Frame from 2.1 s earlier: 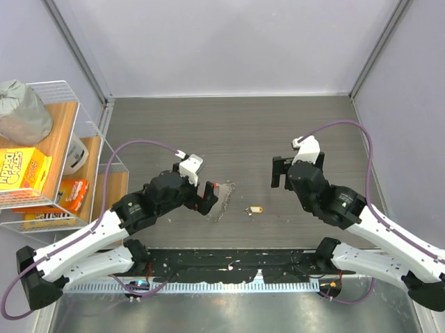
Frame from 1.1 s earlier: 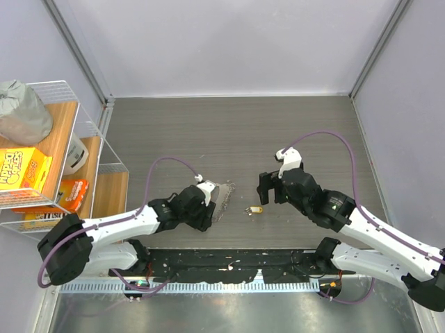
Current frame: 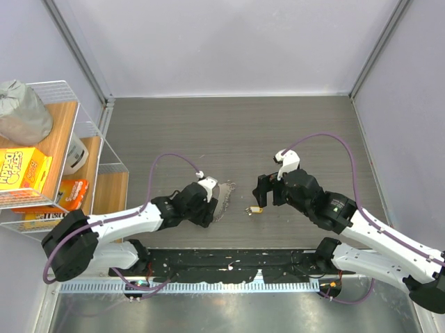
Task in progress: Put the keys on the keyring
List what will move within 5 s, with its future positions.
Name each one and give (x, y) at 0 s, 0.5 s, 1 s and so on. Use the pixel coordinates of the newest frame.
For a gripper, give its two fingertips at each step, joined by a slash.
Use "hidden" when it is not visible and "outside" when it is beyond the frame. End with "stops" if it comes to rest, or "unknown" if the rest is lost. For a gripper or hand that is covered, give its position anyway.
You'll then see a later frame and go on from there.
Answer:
metal keyring holder with red handle: (218, 200) (218, 200) (218, 200) (219, 203) (220, 218) (220, 234) (220, 241) (221, 246) (221, 245) (226, 224) (228, 225)
robot's left gripper: (201, 212)/(212, 218) (207, 213)/(216, 218) (212, 216)/(215, 217) (212, 218)/(212, 218) (217, 223)/(217, 223) (221, 234)/(221, 234) (221, 233)/(221, 233) (222, 236)/(222, 236) (223, 240)/(223, 240) (223, 235)/(222, 242) (224, 230)/(223, 245)
robot's right gripper: (254, 191)/(276, 183) (254, 191)/(276, 183) (254, 193)/(276, 184) (253, 196)/(274, 187) (240, 211)/(254, 193) (235, 235)/(238, 215) (227, 248)/(227, 230) (223, 248)/(224, 233) (222, 244)/(222, 240) (224, 240)/(224, 240) (227, 237)/(227, 237)

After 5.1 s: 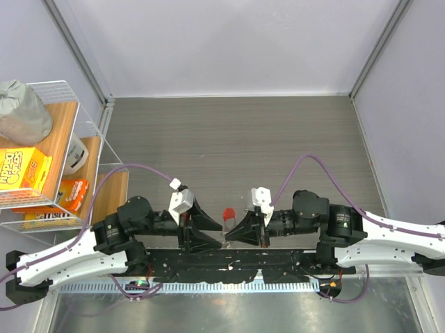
metal keyring holder with red handle: (229, 225) (227, 225) (228, 225) (227, 221) (228, 216) (227, 218) (223, 227) (224, 239) (222, 246) (206, 245) (199, 242)
robot's left gripper: (224, 229)/(224, 244) (224, 225)/(223, 237) (224, 228)/(224, 234) (223, 230)/(223, 232) (224, 232)/(224, 232) (223, 233)/(223, 233) (223, 232)/(223, 232) (223, 232)/(223, 232) (223, 234)/(223, 234) (223, 234)/(223, 234) (212, 214)/(215, 218)
robot's right gripper: (226, 237)/(226, 236) (224, 233)/(224, 233) (223, 232)/(223, 231) (223, 232)/(223, 232) (222, 235)/(222, 234) (221, 237)/(221, 235) (223, 242)/(223, 233) (230, 237)/(231, 224) (231, 241)/(232, 223) (231, 243)/(233, 225) (224, 236)/(232, 219)

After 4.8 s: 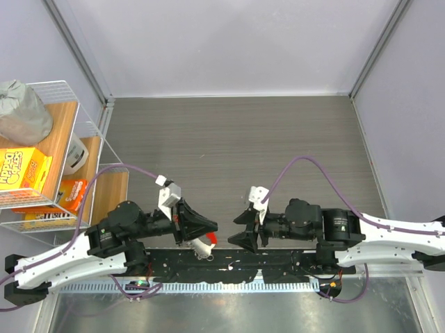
metal keyring holder with red handle: (200, 243) (198, 240) (198, 240) (198, 240) (198, 240) (198, 240) (198, 240) (201, 239) (205, 228) (220, 237) (216, 230)
robot's left gripper: (219, 225)/(219, 225) (178, 201)/(197, 207) (152, 198)/(175, 200) (149, 200)/(171, 202) (152, 200)/(173, 203) (154, 199)/(175, 202) (154, 199)/(176, 202) (157, 201)/(178, 205) (177, 202)/(192, 212) (198, 206)/(204, 222) (214, 214)/(215, 227)
robot's right gripper: (229, 239)/(234, 221) (209, 229)/(222, 217) (186, 229)/(200, 224) (180, 227)/(191, 227) (181, 220)/(191, 222) (180, 220)/(188, 222) (183, 220)/(185, 221) (190, 219)/(190, 219) (203, 213)/(204, 213) (216, 218)/(216, 218) (219, 225)/(219, 224)

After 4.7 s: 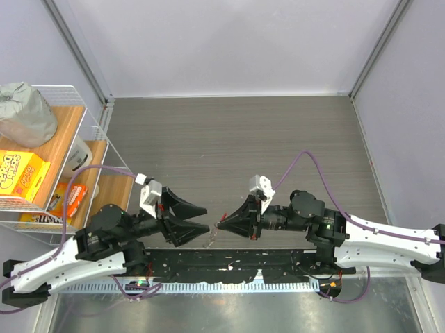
metal keyring holder with red handle: (216, 231) (217, 229) (217, 236) (219, 237) (220, 235) (223, 234) (222, 235) (220, 236) (216, 239) (212, 241) (211, 241)
robot's left gripper: (208, 211)/(211, 226) (216, 217)/(217, 228) (217, 215)/(218, 233) (218, 222)/(218, 227) (217, 224)/(217, 224) (217, 224)/(217, 224) (214, 228)/(214, 228) (212, 229)/(212, 229) (208, 232)/(208, 232) (203, 234)/(203, 234) (203, 235)/(203, 235)
robot's right gripper: (218, 224)/(219, 224) (219, 224)/(219, 223) (215, 222)/(215, 222) (213, 223)/(213, 222) (213, 223)/(213, 222) (225, 223)/(227, 208) (249, 202)/(261, 194) (252, 213)/(267, 210) (237, 203)/(252, 203) (235, 202)/(249, 203) (239, 204)/(253, 206)

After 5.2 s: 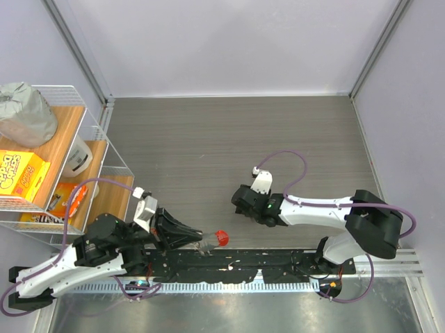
metal keyring holder with red handle: (211, 241) (213, 241) (213, 241) (216, 242) (216, 242) (216, 242) (216, 241) (217, 242) (217, 242) (216, 237) (215, 227)
key with yellow tag: hidden hidden hidden (246, 212) (245, 212) (245, 212) (245, 212) (244, 211) (243, 210) (246, 213) (244, 225)
robot's left gripper: (203, 234)/(203, 234) (205, 234)/(205, 234) (207, 234)/(207, 234) (211, 234)/(211, 234) (212, 234)/(212, 234) (210, 234)/(210, 234) (210, 234)/(210, 234) (212, 234)/(212, 234) (212, 234)/(212, 234) (210, 230)/(210, 230) (212, 220)/(212, 220)
robot's right gripper: (240, 204)/(254, 206) (243, 203)/(253, 205) (245, 203)/(249, 204) (249, 205)/(250, 205) (246, 201)/(256, 202) (241, 200)/(252, 201) (242, 202)/(252, 203) (246, 202)/(250, 203) (250, 204)/(250, 204) (250, 202)/(250, 202) (246, 218)/(247, 218)

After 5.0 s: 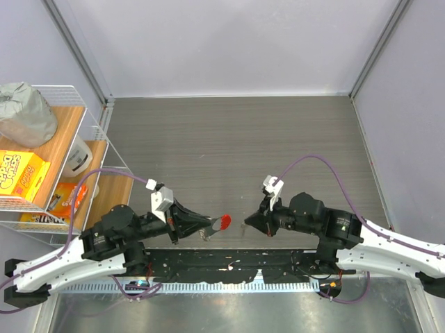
metal keyring holder with red handle: (215, 226) (216, 227) (213, 228) (212, 226) (212, 222) (211, 217) (211, 214) stops
key with yellow tag: (244, 226) (230, 245) (218, 233) (212, 224) (211, 221) (211, 218) (207, 215) (208, 213) (207, 208) stops
robot's left gripper: (212, 220)/(212, 220) (214, 222)/(214, 222) (211, 222)/(211, 222) (211, 217)/(211, 217) (211, 215)/(211, 215) (208, 209)/(208, 209) (208, 207)/(208, 207) (207, 207)/(207, 207) (205, 204)/(205, 204) stops
robot's right gripper: (246, 220)/(246, 220) (230, 236)/(230, 236) (220, 225)/(220, 224) (215, 217)/(215, 217) (214, 214)/(214, 214) (215, 212)/(215, 212) (211, 208)/(211, 208) (210, 206)/(210, 205) stops

